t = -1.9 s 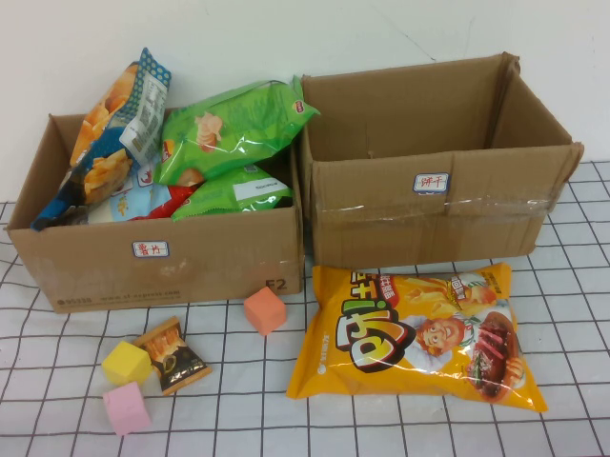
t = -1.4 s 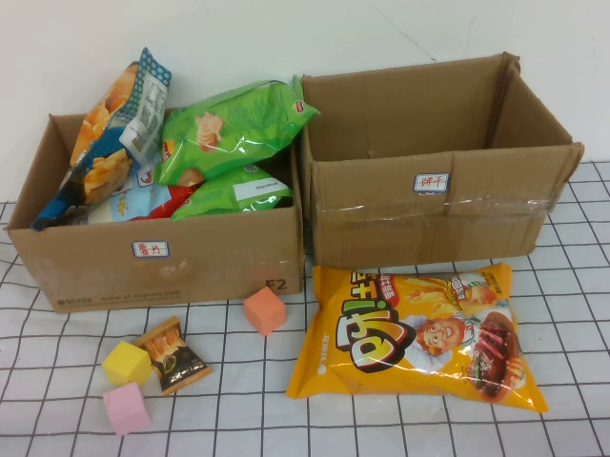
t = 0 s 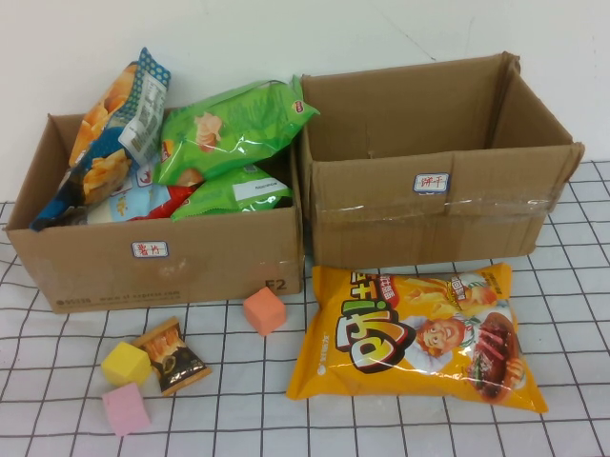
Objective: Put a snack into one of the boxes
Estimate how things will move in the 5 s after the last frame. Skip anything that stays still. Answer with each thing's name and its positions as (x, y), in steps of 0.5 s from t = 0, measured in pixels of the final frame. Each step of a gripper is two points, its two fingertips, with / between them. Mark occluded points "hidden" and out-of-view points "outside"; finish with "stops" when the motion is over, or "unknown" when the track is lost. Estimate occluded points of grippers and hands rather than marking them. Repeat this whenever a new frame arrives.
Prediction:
large yellow chip bag: (416, 335) (416, 335) (416, 335) (410, 331) (395, 320) (337, 278) (250, 215) (164, 152) (171, 162) (177, 171) (177, 171)
cardboard box of chip bags: (160, 209) (160, 209) (160, 209) (158, 209) (152, 209) (147, 210) (143, 212) stops
orange foam cube: (265, 310) (265, 310) (265, 310) (265, 310) (264, 310) (262, 313) (260, 317) stops
robot's left gripper: outside outside outside outside outside outside outside outside outside outside (40, 437)/(40, 437)
robot's right gripper: outside outside (511, 321)/(552, 319) (448, 333)/(481, 341) (436, 331)/(443, 335) (376, 200)/(376, 200) (255, 17)/(262, 17) (203, 128)/(231, 132) (209, 80)/(246, 70) (256, 99)/(290, 76) (423, 131)/(424, 129)

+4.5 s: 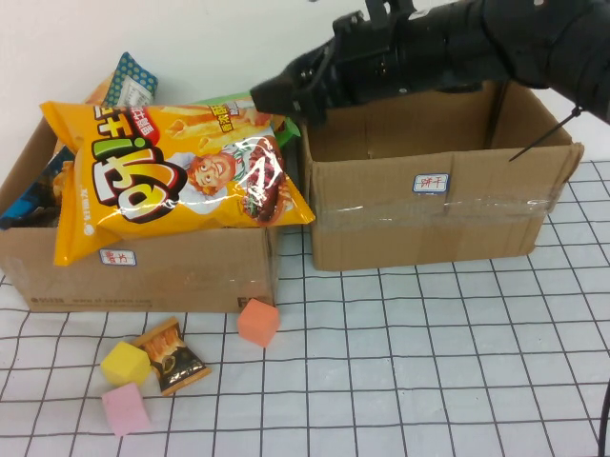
small black and orange snack packet: (172, 356) (172, 356) (172, 356) (172, 356) (172, 356) (170, 347) hidden (416, 47) hidden (368, 168) (368, 168)
robot's left gripper: outside (40, 437)/(40, 437) (136, 380)/(136, 380) (162, 351)/(218, 371) (160, 346)/(209, 371) (170, 362)/(181, 368) (247, 369)/(256, 376) (410, 73)/(423, 80) (360, 73)/(407, 98) (244, 34)/(244, 34) (128, 286)/(128, 286)
robot's right gripper: (256, 99)/(290, 76) (423, 131)/(424, 129) (555, 275)/(556, 274) outside outside outside outside outside outside outside outside

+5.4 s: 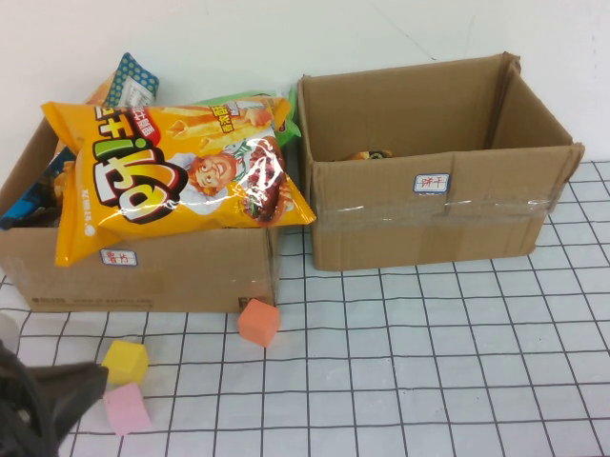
robot's left gripper: (94, 379)/(94, 379) outside outside outside outside stops

